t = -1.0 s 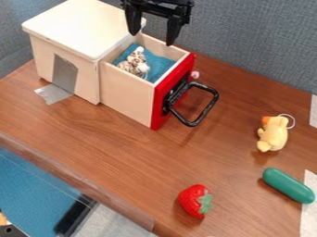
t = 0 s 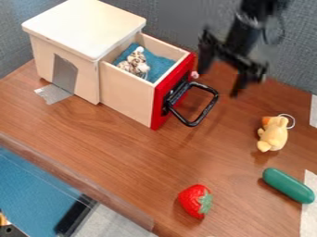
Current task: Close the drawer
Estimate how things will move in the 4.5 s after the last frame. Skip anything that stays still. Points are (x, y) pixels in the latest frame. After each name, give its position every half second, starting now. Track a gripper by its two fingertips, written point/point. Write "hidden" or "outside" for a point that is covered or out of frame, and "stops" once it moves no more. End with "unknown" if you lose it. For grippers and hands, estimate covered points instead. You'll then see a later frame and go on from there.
wooden drawer with red front: (147, 81) (146, 79) (143, 77) (136, 73) (135, 72) (135, 72) (129, 69) (115, 63) (96, 55) (93, 54)
black robot gripper: (200, 74)/(233, 96) (203, 95)/(231, 118) (203, 105)/(227, 128) (195, 96)/(219, 119) (183, 92)/(209, 114) (169, 89)/(198, 110) (167, 93)/(186, 110) (164, 98)/(171, 103) (144, 90)/(152, 94) (128, 88)/(142, 97)

